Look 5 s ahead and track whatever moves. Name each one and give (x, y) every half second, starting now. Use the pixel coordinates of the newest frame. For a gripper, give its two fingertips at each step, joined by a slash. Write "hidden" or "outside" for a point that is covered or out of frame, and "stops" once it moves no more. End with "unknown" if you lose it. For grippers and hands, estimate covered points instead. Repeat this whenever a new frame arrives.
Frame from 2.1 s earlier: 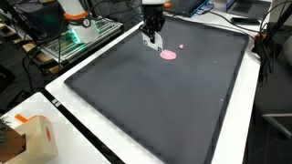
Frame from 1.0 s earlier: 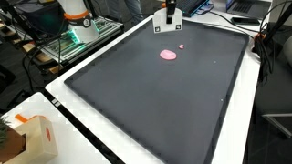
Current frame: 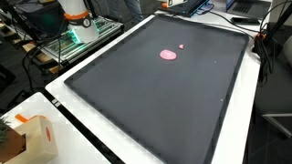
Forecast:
white dough scraper: (176, 0) hidden hidden (176, 6) (170, 20) (167, 31) (163, 41) (163, 44) (162, 47) (162, 48) (165, 47)
gripper: outside outside outside (178, 6)/(178, 6) (171, 24)/(170, 23) (165, 36)/(164, 35) (165, 42)/(164, 42) (163, 47)/(162, 46) (162, 49)/(162, 49) (164, 49)/(164, 48) (166, 48)/(166, 48)

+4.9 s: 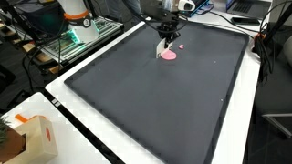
white dough scraper: (164, 47) (165, 47) (162, 49) (159, 51) (159, 51) (158, 51) (161, 50) (165, 48) (167, 46) (170, 40) (174, 28)
gripper: (166, 48)/(165, 48) (167, 48)/(166, 48) (164, 50)/(164, 50) (159, 53)/(159, 53) (156, 55)/(156, 55) (159, 53)/(159, 53) (163, 51)/(162, 51) (167, 49)/(166, 49) (168, 48)/(167, 48) (172, 42)/(172, 42) (176, 30)/(175, 30)

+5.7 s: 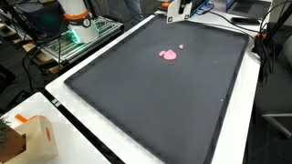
white dough scraper: (179, 10) (183, 11) (186, 15) (187, 21) (189, 26) (191, 29) (192, 30) (192, 32) (186, 34) (182, 36) (177, 41)
gripper: (181, 14)/(180, 13) (185, 13)/(185, 13) (187, 18)/(187, 18) (188, 24)/(188, 24) (190, 30)/(190, 29) (191, 32)/(191, 32) (193, 33)/(193, 33) (192, 35)/(192, 34) (186, 37)/(186, 36) (181, 39)/(181, 38) (176, 44)/(176, 44)

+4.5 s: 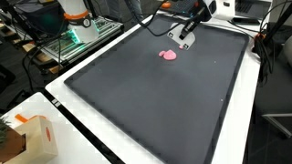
white dough scraper: (182, 36) (176, 41) (172, 46) (168, 50) (164, 50) (164, 46) (167, 39) (171, 34) (176, 28) (180, 25) (183, 25)
gripper: (181, 39)/(181, 39) (175, 45)/(176, 44) (171, 49)/(171, 49) (169, 54)/(169, 53) (163, 53)/(163, 52) (164, 49)/(165, 48) (167, 42)/(167, 42) (171, 37)/(171, 36) (177, 31)/(177, 30) (181, 28)/(181, 27) (183, 28)/(183, 28)

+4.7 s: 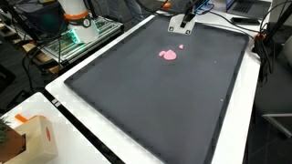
white dough scraper: (182, 25) (183, 25) (185, 24) (187, 22) (187, 16) (186, 6) (185, 8) (184, 16) (177, 30) (172, 39) (170, 46)
gripper: (182, 27)/(182, 27) (184, 28)/(184, 28) (186, 28)/(186, 27) (189, 26)/(189, 25) (188, 21)/(188, 20) (187, 9)/(187, 8) (186, 8)/(186, 8) (187, 19)/(186, 19) (177, 33)/(177, 32) (173, 42)/(173, 41) (171, 48)/(171, 47)

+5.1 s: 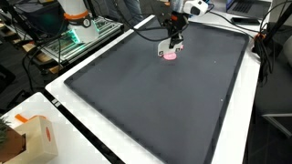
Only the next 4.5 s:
white dough scraper: (170, 47) (167, 50) (168, 51) (170, 51) (173, 51) (174, 51) (175, 51) (174, 52) (171, 52) (165, 54)
gripper: (171, 48)/(171, 48) (169, 52)/(169, 51) (169, 52)/(169, 52) (171, 52)/(171, 52) (175, 52)/(174, 51) (178, 51)/(178, 51) (177, 52)/(176, 51) (175, 53)/(175, 52) (172, 54)/(172, 53) (165, 56)/(165, 56)

